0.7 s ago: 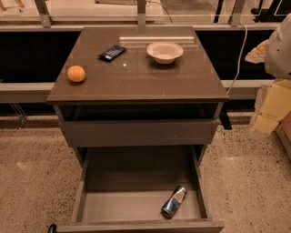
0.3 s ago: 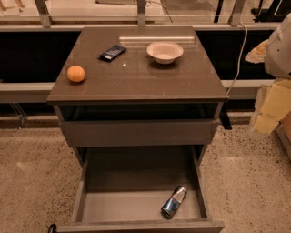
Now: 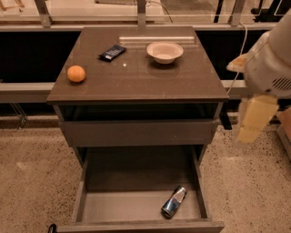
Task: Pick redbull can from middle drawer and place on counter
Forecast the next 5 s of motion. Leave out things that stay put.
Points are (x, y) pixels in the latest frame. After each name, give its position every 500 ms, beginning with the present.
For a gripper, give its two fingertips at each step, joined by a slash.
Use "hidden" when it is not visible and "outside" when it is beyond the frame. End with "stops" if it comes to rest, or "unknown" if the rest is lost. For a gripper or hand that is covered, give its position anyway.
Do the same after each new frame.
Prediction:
robot gripper with yellow fingers: (227, 67)/(240, 145) (187, 90)/(214, 168) (168, 113)/(202, 185) (159, 137)/(197, 199) (150, 160)/(192, 213) (151, 168)/(192, 220) (153, 166)/(192, 218) (157, 173)/(189, 213) (161, 179)/(187, 209) (163, 185)/(185, 208) (165, 191)/(186, 213)

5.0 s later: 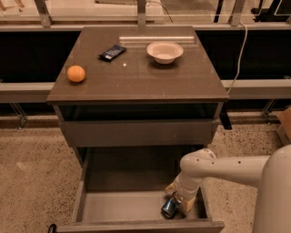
blue and silver Red Bull can: (174, 202) (174, 201) (174, 194) (175, 179) (181, 156) (180, 123) (175, 95) (171, 78) (171, 71) stops
robot gripper with yellow fingers: (165, 191)/(186, 213) (168, 194)/(181, 210) (168, 187)/(178, 203) (169, 172)/(180, 189) (176, 148)/(186, 166) (174, 115)/(186, 134) (169, 86)/(181, 105) (166, 70)/(176, 88) (167, 62)/(176, 80) (167, 58)/(175, 78) (166, 52)/(178, 80)

